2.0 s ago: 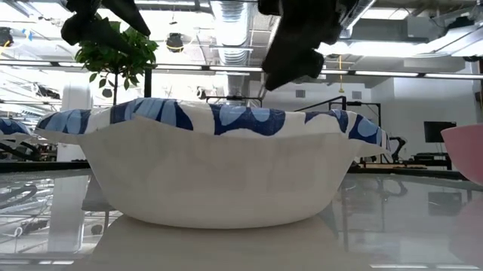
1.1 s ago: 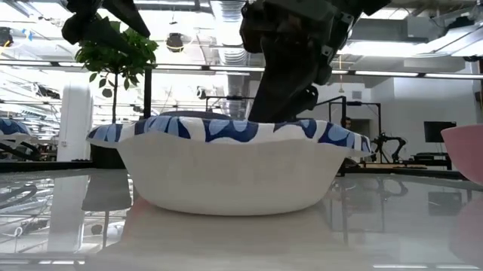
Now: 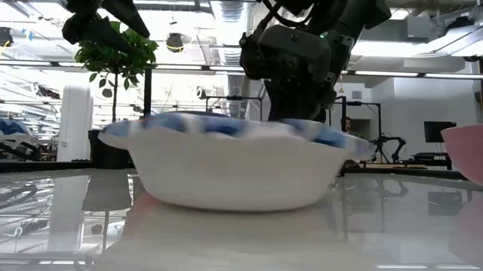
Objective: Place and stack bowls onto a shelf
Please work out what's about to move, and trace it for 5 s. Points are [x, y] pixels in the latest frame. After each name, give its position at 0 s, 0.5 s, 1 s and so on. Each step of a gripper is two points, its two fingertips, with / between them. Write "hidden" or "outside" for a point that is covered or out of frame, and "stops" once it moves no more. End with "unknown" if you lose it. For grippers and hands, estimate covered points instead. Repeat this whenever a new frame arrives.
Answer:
white bowl with blue patterned rim: [236, 160] [255, 134] [284, 19] [272, 63] [274, 94] [275, 124] [278, 131] [280, 132] [282, 133] stops
black-framed wooden shelf: [245, 134] [245, 134] [245, 134] [246, 134] [247, 134] [248, 134] [253, 134] [258, 134] stops
blue bowl: [195, 131] [195, 131] [195, 131] [196, 131] [197, 131] [198, 131] [203, 131] [209, 131] stops
robot's right gripper: [265, 160]/[267, 161] [281, 140]/[282, 141] [289, 21]/[289, 23] [292, 63]/[293, 64] [285, 113]/[287, 114] [292, 118]/[294, 120] [292, 118]/[300, 122] [294, 117]/[303, 120] [295, 117]/[304, 118] [291, 112]/[297, 112] [290, 127]/[294, 125]

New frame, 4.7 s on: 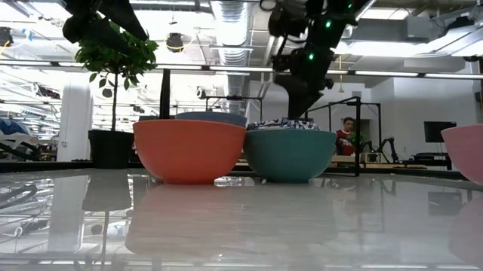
white bowl with blue patterned rim: [6, 138] [6, 138] [6, 138] [6, 138] [6, 139] [9, 134] [53, 107] [124, 65] [194, 23] [224, 6] [225, 7]
robot's left gripper: [133, 48]/[146, 35] [133, 49]/[146, 36] [86, 51]/[75, 11] outside outside outside [5, 79]/[5, 79] [164, 3]/[164, 3] outside stops
robot's right gripper: [290, 121]/[295, 120] [288, 112]/[293, 111] [290, 56]/[294, 59] [292, 56]/[297, 59] [292, 56]/[296, 59] [293, 56]/[297, 59] [297, 58]/[301, 61] [305, 14]/[308, 22] outside outside/[270, 7] [266, 0]/[267, 2]

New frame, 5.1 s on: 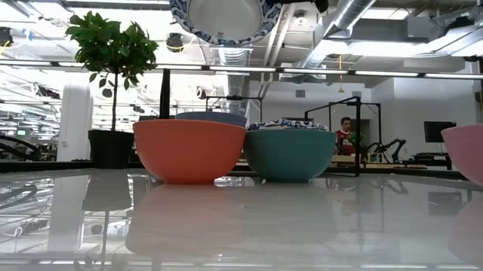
white bowl with blue patterned rim: [287, 134] [287, 134] [287, 134] [287, 134] [287, 134] [287, 134] [290, 135] [297, 135] stops
white bowl with blue patterned rim: [226, 8] [241, 41] [271, 74] [275, 90] [280, 107] [284, 120] [286, 123] [296, 122] [300, 125] [299, 129] [299, 130]
black-framed wooden shelf: [260, 134] [260, 134] [260, 134] [260, 134] [260, 134] [260, 134] [263, 134] [270, 134] stops
blue bowl: [211, 131] [211, 131] [211, 131] [211, 131] [211, 131] [211, 131] [214, 131] [221, 131] stops
robot's right gripper: [267, 2]/[268, 3] [277, 34]/[278, 35] [297, 69]/[298, 70] [312, 84]/[313, 85] [309, 107]/[310, 109] [308, 112]/[310, 114] [307, 108]/[315, 117] [310, 109]/[320, 118] [311, 97]/[321, 102] [325, 95]/[331, 97] [324, 74]/[315, 79]

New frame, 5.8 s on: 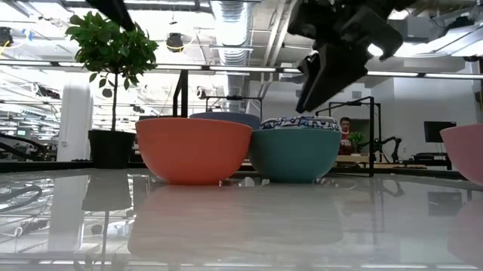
teal bowl: [294, 154] [294, 154] [296, 154] [302, 142] [269, 102] [235, 62] [236, 96] [233, 97] [229, 103] [228, 106] [227, 109]
robot's left gripper: [136, 25]/[126, 17] [114, 68]/[98, 63] [106, 68]/[84, 61] [79, 135]/[51, 132] [89, 133]/[72, 130] [101, 92]/[94, 83] [112, 64]/[109, 54] [114, 64]/[112, 56] [116, 67]/[115, 59] [115, 71]/[114, 64] [116, 73]/[114, 66]
robot's right gripper: [306, 108]/[298, 111] [308, 121]/[300, 122] [310, 169]/[300, 165] [304, 151]/[302, 150] [274, 55]/[273, 56] [226, 66]/[226, 66] [231, 104]/[231, 103] [230, 102]/[229, 102] [230, 101]/[226, 100] [219, 59]/[222, 59] [219, 91]/[220, 89]

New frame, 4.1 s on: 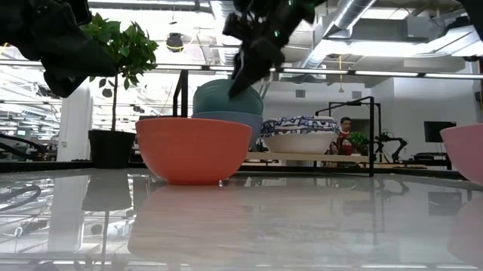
teal bowl: [228, 104] [227, 107] [227, 110] [227, 113] [228, 118] [228, 123] [228, 123] [228, 123] [228, 123] hidden [228, 123]
orange bowl: [194, 151] [194, 151] [194, 151] [194, 151] [194, 151] [194, 151] [194, 151] [196, 150] [204, 150] [239, 133] [253, 52]
robot's left gripper: [116, 67]/[115, 59] [115, 72]/[114, 65] [116, 73]/[114, 66] [116, 76]/[115, 69] [116, 77]/[115, 70] [115, 78]/[114, 72] [116, 78]/[116, 71] [114, 80]/[114, 73] [115, 79]/[114, 73] [114, 80]/[114, 73] [113, 84]/[113, 78]
robot's right gripper: [230, 94]/[226, 93] [219, 59]/[223, 57] [220, 90]/[221, 88] [218, 71]/[220, 70] [222, 96]/[224, 94] [233, 55]/[233, 56] [249, 113]/[256, 114] [238, 120]/[249, 122] [245, 146]/[256, 146] [254, 134]/[255, 134] [268, 42]/[270, 44]

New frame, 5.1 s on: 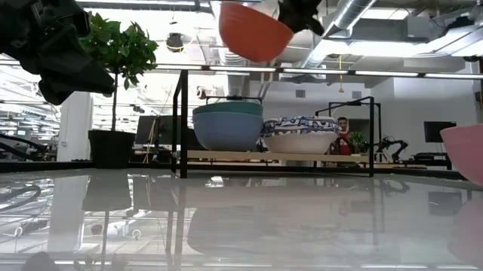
orange bowl: [254, 32] [244, 64] [234, 94] [229, 111] stops
pink bowl: [474, 154] [474, 154] [474, 154] [474, 154] [474, 154] [474, 154] [474, 154] [474, 154] [474, 154] [474, 154] [449, 137]
robot's right gripper: [270, 42]/[272, 43] [254, 85]/[255, 86] [252, 93]/[255, 96] [251, 74]/[257, 81] [255, 96]/[259, 100] [269, 85]/[273, 89] [368, 90]/[369, 90] [453, 137]/[457, 136] [454, 129]/[456, 133] [481, 141]/[475, 142] [461, 148]/[460, 149]

